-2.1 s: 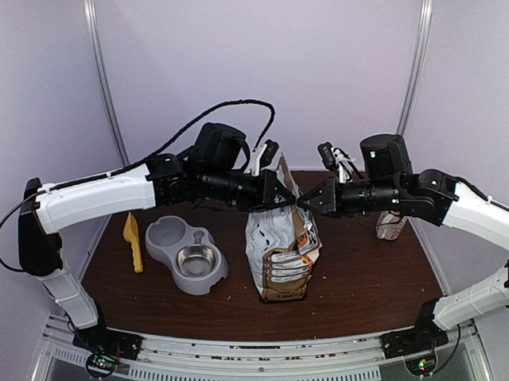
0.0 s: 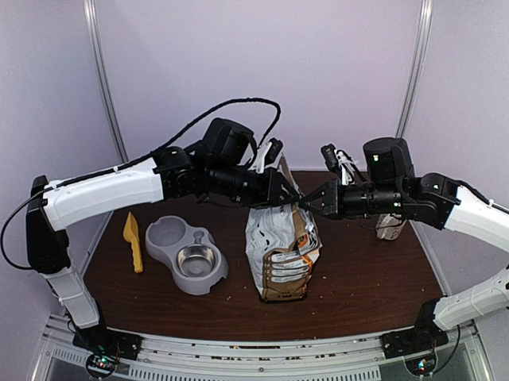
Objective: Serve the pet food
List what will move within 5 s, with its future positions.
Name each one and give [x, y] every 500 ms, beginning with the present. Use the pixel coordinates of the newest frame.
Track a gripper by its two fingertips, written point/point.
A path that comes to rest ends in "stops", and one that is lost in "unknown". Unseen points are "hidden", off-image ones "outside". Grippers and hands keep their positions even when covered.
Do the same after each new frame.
left gripper: [300, 199]/[300, 196] [299, 200]/[299, 197] [290, 194]/[290, 191] [285, 190]/[285, 187] [287, 190]/[287, 187] [289, 192]/[289, 188] [290, 193]/[290, 190] stops

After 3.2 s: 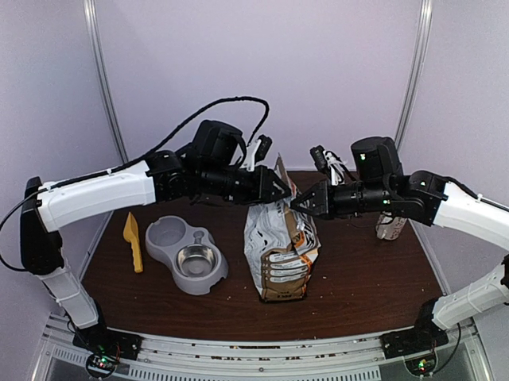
right gripper: [290, 206]/[290, 203] [292, 207]/[292, 204] [294, 208]/[294, 205] [295, 208]/[295, 205] [297, 209]/[297, 206] [298, 210]/[298, 207] [300, 211]/[300, 207] [302, 211]/[302, 208] [303, 212]/[303, 209] stops

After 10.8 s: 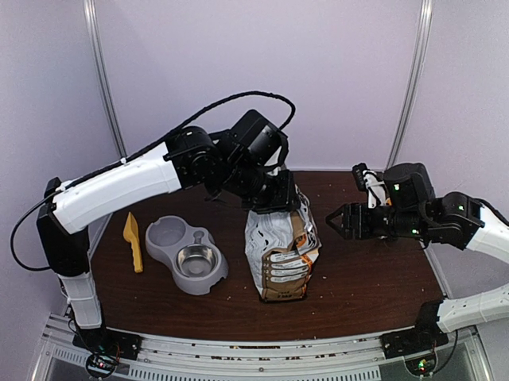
left gripper: [301, 206]/[300, 202] [300, 206]/[299, 202] [299, 206]/[299, 202] [298, 206]/[298, 202] [298, 206]/[297, 202] [297, 206]/[297, 202] [296, 206]/[296, 202] [295, 206]/[295, 202] [292, 203]/[292, 198] [287, 196]/[287, 192] [284, 190]/[284, 187]
right gripper: [325, 221]/[325, 218] [320, 220]/[320, 217] [316, 219]/[316, 216] [311, 218]/[311, 215] [306, 217]/[306, 214] [301, 216]/[301, 212] [296, 214]/[296, 211] [292, 213]/[292, 210] [291, 214]/[291, 211] [293, 217]/[294, 214] [297, 219]/[298, 216]

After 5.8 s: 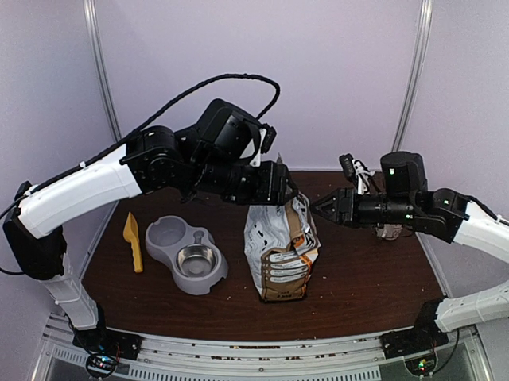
left gripper: [298, 194]/[298, 190] [299, 194]/[299, 190] [297, 196]/[297, 193] [290, 198]/[290, 195] [287, 199]/[287, 196] [285, 188]/[285, 185] [291, 191]/[291, 188] [289, 195]/[289, 191] stops
right gripper: [310, 209]/[310, 206] [300, 202]/[300, 199] [295, 204]/[295, 201] [291, 204]/[291, 201] [282, 202]/[282, 199] [283, 203]/[283, 199] [283, 204]/[283, 201] stops

